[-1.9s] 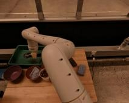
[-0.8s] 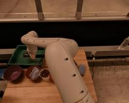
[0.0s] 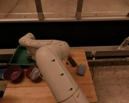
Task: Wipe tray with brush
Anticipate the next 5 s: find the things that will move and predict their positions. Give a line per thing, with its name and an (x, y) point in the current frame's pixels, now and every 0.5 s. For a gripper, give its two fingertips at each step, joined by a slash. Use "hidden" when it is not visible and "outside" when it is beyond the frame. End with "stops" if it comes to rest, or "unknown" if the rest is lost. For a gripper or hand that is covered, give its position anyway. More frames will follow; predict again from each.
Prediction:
black dish brush: (38, 57) (44, 54) (45, 53) (36, 51) (32, 52) (38, 56) (43, 57) (41, 53) (39, 54) (36, 54) (37, 54)
robot's right gripper: (36, 60)/(36, 60) (41, 57)/(41, 56) (41, 55)/(41, 55) (34, 54)/(34, 53) (29, 57)/(29, 56) (37, 60)/(37, 60) (41, 60)/(41, 60) (39, 56)/(39, 56) (35, 53)/(35, 52) (32, 57)/(32, 57) (36, 58)/(36, 57)

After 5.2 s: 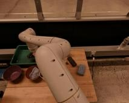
black dish brush: (38, 54) (37, 53) (30, 54) (30, 57) (38, 56) (41, 53) (37, 53) (31, 56) (34, 57) (41, 54) (40, 52)
robot's right gripper: (37, 57)/(37, 57) (36, 57)/(36, 56) (28, 58)/(28, 57) (29, 61)/(29, 61) (38, 60)/(38, 60) (40, 57)/(40, 56) (35, 55)/(36, 54) (29, 59)/(29, 59) (32, 62)/(32, 61) (40, 58)/(40, 57) (38, 56)/(38, 55)

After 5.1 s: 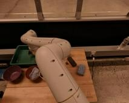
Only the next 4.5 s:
black dish brush: (39, 51) (32, 51) (29, 54) (38, 53) (43, 52) (40, 51) (32, 51) (31, 54) (35, 55) (42, 54)
robot's right gripper: (37, 55)/(37, 55) (30, 55)/(30, 54) (29, 58)/(29, 57) (37, 59)/(37, 58) (43, 56)/(43, 55) (38, 54)/(38, 54) (31, 55)/(31, 54) (26, 58)/(26, 57) (35, 60)/(35, 60) (40, 57)/(40, 56)

